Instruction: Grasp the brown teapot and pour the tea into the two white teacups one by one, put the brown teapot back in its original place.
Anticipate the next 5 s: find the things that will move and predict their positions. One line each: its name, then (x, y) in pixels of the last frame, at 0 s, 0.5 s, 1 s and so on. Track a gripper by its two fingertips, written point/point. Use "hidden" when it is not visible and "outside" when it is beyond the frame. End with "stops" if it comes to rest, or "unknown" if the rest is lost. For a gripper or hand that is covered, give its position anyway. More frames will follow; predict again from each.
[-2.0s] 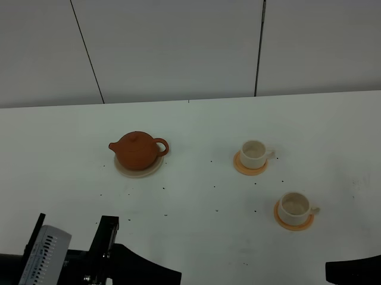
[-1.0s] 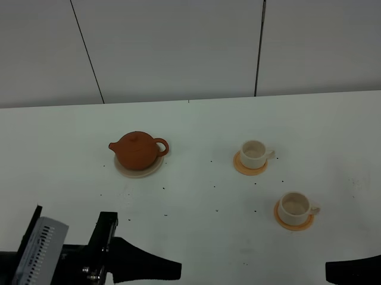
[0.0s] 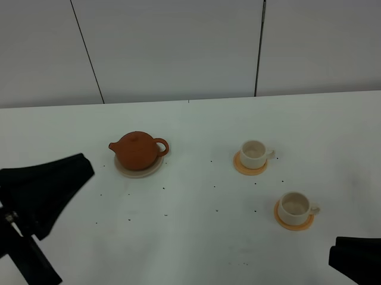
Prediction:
left gripper: (91, 169)/(83, 159) (75, 158)/(65, 149) (69, 146)/(61, 138) (81, 116)/(74, 110) (102, 112)/(98, 107) (111, 106)/(108, 101) (110, 106)/(108, 101) (102, 113)/(102, 106) (98, 119)/(100, 112) (119, 125)/(122, 119) (140, 132)/(143, 127)

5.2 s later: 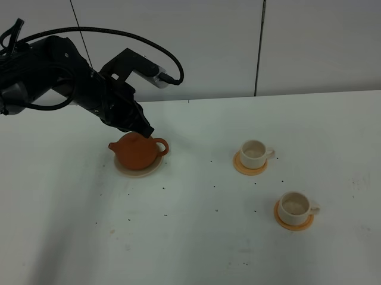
left gripper: (148, 134)/(152, 129) (151, 132)/(155, 127) (155, 131)/(159, 125) (156, 119)/(159, 114) (157, 102)/(158, 95) (157, 86)/(157, 79) (160, 115)/(160, 110) (162, 128)/(165, 123) (139, 140)/(142, 135) (141, 136)/(145, 132) (153, 142)/(156, 137)

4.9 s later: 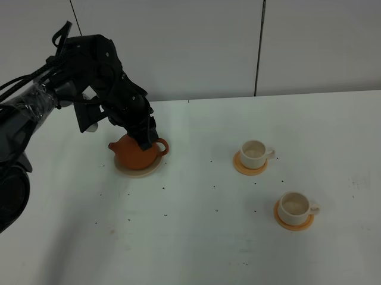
left gripper: (153, 142)/(157, 138) (150, 141)/(154, 136) (154, 145)/(158, 140) (157, 149)/(161, 143) (156, 147)/(160, 141) (156, 147)/(160, 141) (157, 147)/(161, 142) (158, 148)/(162, 143) (158, 149)/(163, 144) stops

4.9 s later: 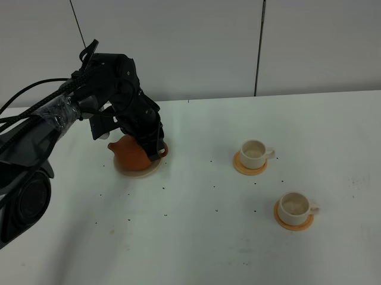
brown teapot: (136, 151) (135, 153) (130, 156) (125, 159) (120, 146) (115, 126) (119, 108) (106, 121) (87, 139) (75, 147) (73, 145)
round beige saucer: (138, 159) (137, 160) (133, 163) (130, 164) stops
left gripper: (159, 151)/(163, 147) (158, 151)/(162, 147) (154, 153)/(157, 148) (148, 155)/(152, 150) (143, 143)/(147, 138) (138, 124)/(142, 120) (142, 108)/(145, 104) (127, 125)/(131, 121) (107, 149)/(112, 145) (93, 161)/(99, 157) (91, 160)/(97, 156)

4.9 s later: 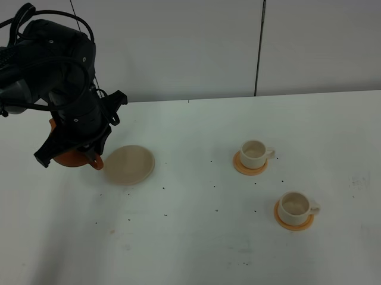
brown teapot: (73, 145) (70, 141) (82, 140) (95, 139) (106, 140) (111, 142) (117, 143) (122, 144) (128, 145) (132, 148) (136, 152)
left gripper: (92, 160)/(98, 156) (85, 158)/(92, 154) (91, 160)/(98, 157) (94, 161)/(101, 159) (99, 162)/(106, 162) (102, 164)/(110, 164) (103, 163)/(111, 164) (103, 163)/(110, 165) (103, 162)/(109, 166) stops

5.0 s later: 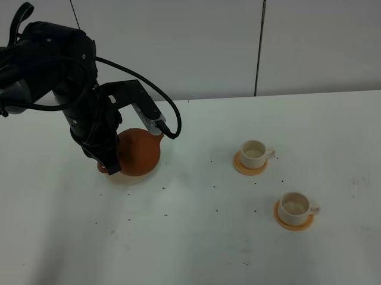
brown teapot: (136, 152) (137, 155) (137, 158) (138, 160) (147, 143) (160, 149) (175, 133) (199, 130) (210, 129) (215, 128) (219, 126)
left gripper: (103, 162)/(107, 167) (105, 161)/(107, 167) (107, 161)/(108, 166) (107, 161)/(108, 166) (116, 144)/(118, 150) (132, 148)/(133, 153) (149, 132)/(150, 136) (174, 127)/(174, 132) (187, 125)/(187, 130) (192, 124)/(193, 129) (196, 121)/(197, 126)

